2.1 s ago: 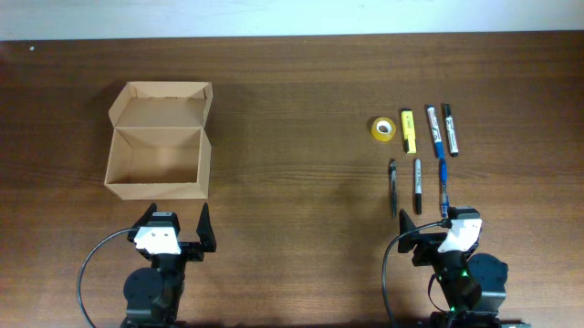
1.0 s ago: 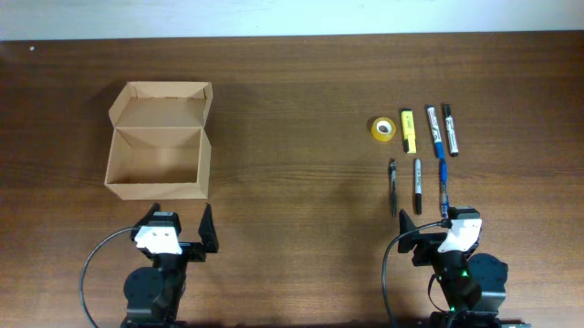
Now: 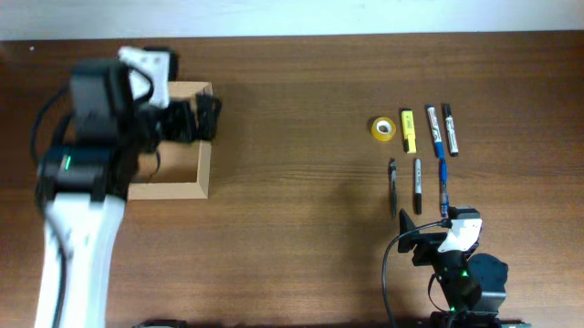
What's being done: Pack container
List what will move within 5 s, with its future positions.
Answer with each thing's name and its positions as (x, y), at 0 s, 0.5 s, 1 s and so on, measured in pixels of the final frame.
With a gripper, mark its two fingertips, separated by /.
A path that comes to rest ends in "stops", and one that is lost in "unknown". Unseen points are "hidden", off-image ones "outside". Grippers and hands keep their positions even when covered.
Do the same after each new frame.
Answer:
open cardboard box: (160, 141) (157, 144) (155, 146) (165, 140) (226, 101) (298, 107) (305, 123) (300, 128) (301, 132) (302, 137) (302, 137)
robot's left gripper: (170, 99)/(220, 102) (182, 135)/(213, 136) (189, 157)/(210, 154) (206, 162)/(207, 161) (266, 117)/(266, 117) (350, 144)/(350, 144) (346, 148)/(346, 148) (343, 145)/(343, 145) (333, 145)/(355, 144) (343, 120)/(363, 121) (294, 80)/(312, 81)

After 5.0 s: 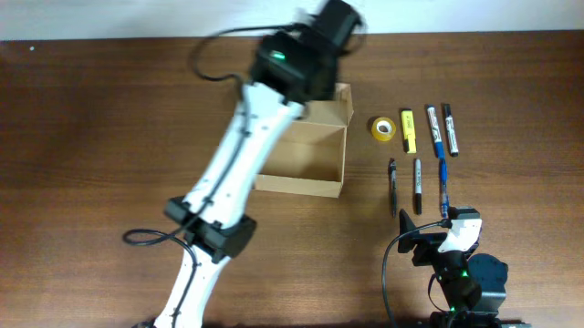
robot's left gripper: (294, 80)/(312, 81) (159, 53)/(180, 48) (62, 87)/(102, 76) (78, 126)/(134, 114) stops
robot's right gripper: (404, 211)/(447, 209) (404, 211)/(447, 209) (404, 211)/(447, 209) (404, 211)/(447, 209) (406, 208)/(450, 205) (423, 176)/(472, 177) (401, 114)/(442, 119) (389, 124)/(428, 129) (377, 122)/(415, 123) (365, 124)/(398, 126) (359, 125)/(391, 126)

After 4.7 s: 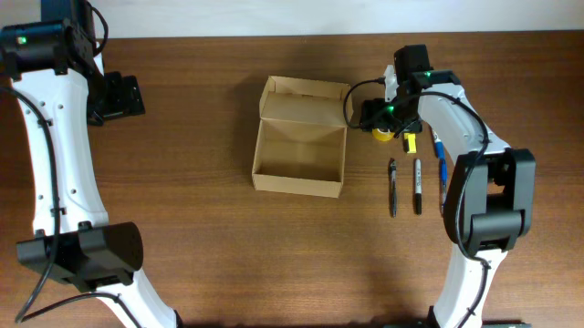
yellow tape roll: (383, 128) (383, 128) (384, 131) (388, 134) (390, 134) (390, 136) (392, 137) (393, 130) (392, 120) (391, 110) (364, 90)
robot's right gripper: (362, 124)/(394, 126) (358, 127)/(389, 128) (357, 130)/(388, 131) (364, 133)/(396, 132) (362, 133)/(395, 133) (358, 136)/(387, 136) (365, 138)/(392, 137) (375, 138)/(391, 138) (383, 139)/(387, 139) (382, 113)/(383, 113) (357, 85)/(357, 85)

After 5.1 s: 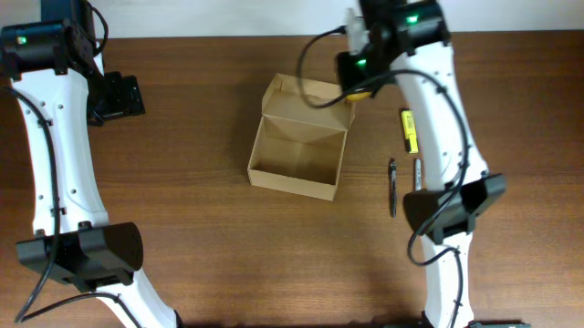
yellow tape roll: (358, 86) hidden (297, 147) (298, 150) (294, 164) stops
yellow highlighter: (410, 130) (410, 130) (410, 130) (410, 130) (410, 130) (410, 130) (410, 130) (410, 130) (406, 129) (404, 128) (406, 90)
robot's right gripper: (340, 87)/(340, 87) (273, 135)/(274, 135) (292, 148)/(292, 147) (293, 154)/(301, 148) (284, 127)/(305, 114) (369, 66)/(403, 61) (410, 109)/(436, 111) (394, 135)/(417, 135) (391, 140)/(413, 140) (400, 137)/(405, 137) (402, 134)/(404, 134)

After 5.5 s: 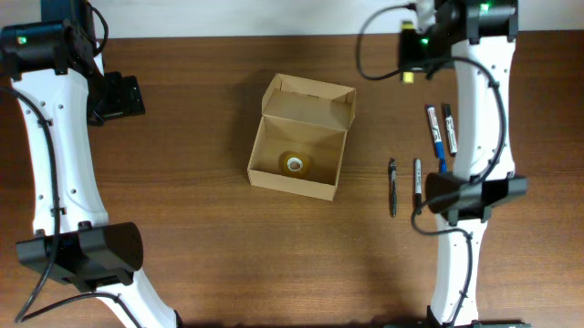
yellow highlighter: (408, 52) (326, 105) (293, 143) (289, 153) (297, 146) (312, 150) stops
robot's right gripper: (399, 61)/(401, 60) (301, 102)/(303, 100) (305, 156)/(306, 155) (297, 158)/(298, 155) (304, 151)/(307, 144) (310, 149)/(323, 129) (474, 61)/(516, 53) (442, 111)/(468, 113) (429, 131)/(450, 131) (424, 130)/(444, 129) (426, 133)/(440, 133)

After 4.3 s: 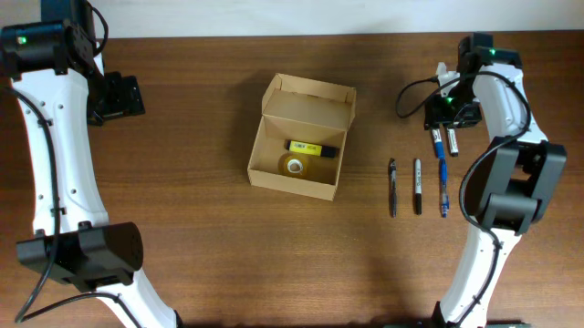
white marker with blue cap: (434, 131) (434, 131) (434, 132) (432, 133) (402, 65) (320, 96) (303, 122) (305, 141) (308, 159) stops
robot's right gripper: (426, 127)/(447, 126) (422, 133)/(441, 132) (434, 133)/(435, 133) (431, 135)/(431, 135) (413, 59)/(414, 59) (302, 100)/(302, 100) (309, 149)/(309, 149) (299, 148)/(300, 148) (301, 165)/(307, 153) (327, 106)/(343, 89) (466, 76)/(494, 74)

